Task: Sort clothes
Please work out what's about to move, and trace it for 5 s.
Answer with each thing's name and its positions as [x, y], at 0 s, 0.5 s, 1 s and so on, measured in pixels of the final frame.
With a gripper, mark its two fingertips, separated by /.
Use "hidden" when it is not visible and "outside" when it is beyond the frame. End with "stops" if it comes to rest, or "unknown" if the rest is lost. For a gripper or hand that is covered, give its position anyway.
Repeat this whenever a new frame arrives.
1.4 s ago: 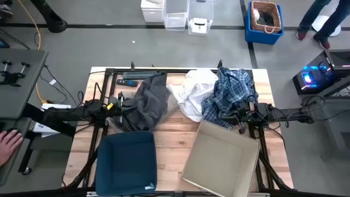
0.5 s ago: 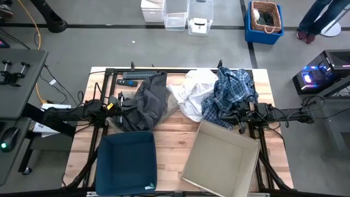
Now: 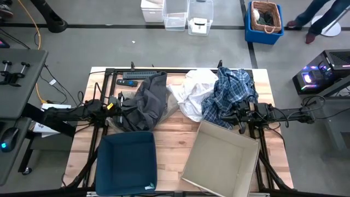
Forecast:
white shirt: [194, 94] [194, 94] [194, 94] [194, 94] [194, 94] [193, 93] [184, 88] [176, 83] [139, 87] [96, 102] [111, 114]
left gripper: [136, 107]/[136, 109] [146, 98]/[146, 101] [156, 89]/[155, 92] [166, 80]/[165, 84] [181, 83]/[174, 88] [189, 84]/[178, 90] [170, 75]/[163, 80] [151, 66]/[148, 69] [94, 56]/[93, 59] [40, 66]/[38, 69] [75, 105]/[70, 108]

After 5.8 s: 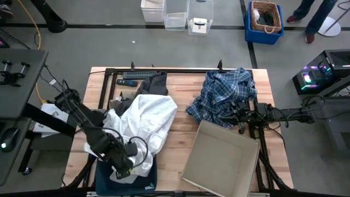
white shirt: [135, 133] [133, 137] [133, 137] [134, 139] [134, 141] [134, 143] [129, 148] [125, 152] [124, 154] stops
left gripper: [131, 167]/[122, 171] [139, 154]/[127, 161] [149, 102]/[136, 108] [143, 107]/[133, 112] [136, 112]/[131, 115] [130, 117]/[129, 119] [116, 132]/[114, 134] [102, 147]/[100, 149] [118, 160]/[116, 161] [135, 165]/[133, 166] [143, 162]/[136, 167]

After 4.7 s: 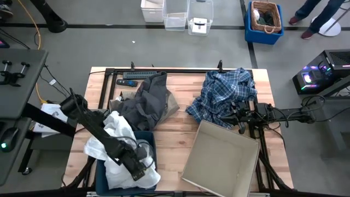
white shirt: [122, 154] [121, 154] [121, 154] [121, 154] [121, 154] [124, 150] [127, 153] [129, 163] stops
left gripper: [138, 165]/[136, 167] [147, 160]/[137, 167] [135, 135]/[126, 142] [125, 124]/[114, 133] [122, 129]/[120, 131] [130, 120]/[128, 122] [122, 135]/[120, 137] [104, 166]/[102, 169] [119, 167]/[115, 170] [120, 163]/[113, 168] [124, 157]/[115, 163]

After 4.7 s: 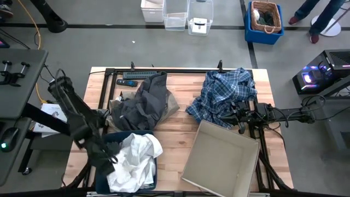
dark grey garment: [143, 105] [143, 105] [143, 105] [143, 105] [143, 105] [143, 105] [143, 105] [143, 105] [144, 105] [145, 104] [162, 78]
left gripper: [118, 160]/[108, 167] [128, 155]/[120, 161] [138, 151]/[133, 154] [149, 146]/[146, 148] [140, 153]/[136, 155] [131, 160]/[127, 162] [132, 151]/[120, 154] [140, 124]/[127, 128] [154, 103]/[143, 106] [155, 101]/[151, 103] [151, 76]/[149, 78]

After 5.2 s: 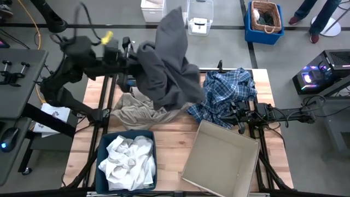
dark grey garment: [168, 67] [205, 113] [222, 148] [217, 165] stops
beige garment: [150, 107] [150, 107] [150, 107] [150, 107] [150, 107] [150, 107] [156, 104] [164, 96] [193, 103] [216, 150] [221, 159]
left gripper: [151, 66]/[150, 69] [192, 105]/[191, 107] [216, 135]/[212, 139] [210, 141]/[201, 148] [172, 106]/[163, 112] [160, 103]/[149, 109] [161, 100]/[154, 103] [164, 89]/[162, 91] [172, 93]/[170, 96] [206, 128]/[204, 130] [212, 118]/[207, 122]

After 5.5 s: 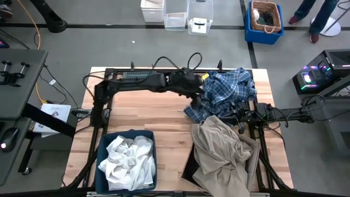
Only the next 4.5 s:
blue plaid shirt: [223, 97] [217, 97] [210, 96] [185, 100] [151, 105] [150, 105] [151, 105] [151, 103] [151, 98] [133, 89]
left gripper: [210, 95]/[201, 102] [202, 94]/[196, 99] [194, 93]/[190, 96] [171, 93]/[168, 95] [147, 95]/[141, 98] [153, 99]/[141, 103] [154, 102]/[144, 105] [150, 99]/[144, 101] [139, 87]/[137, 89] [103, 76]/[102, 79]

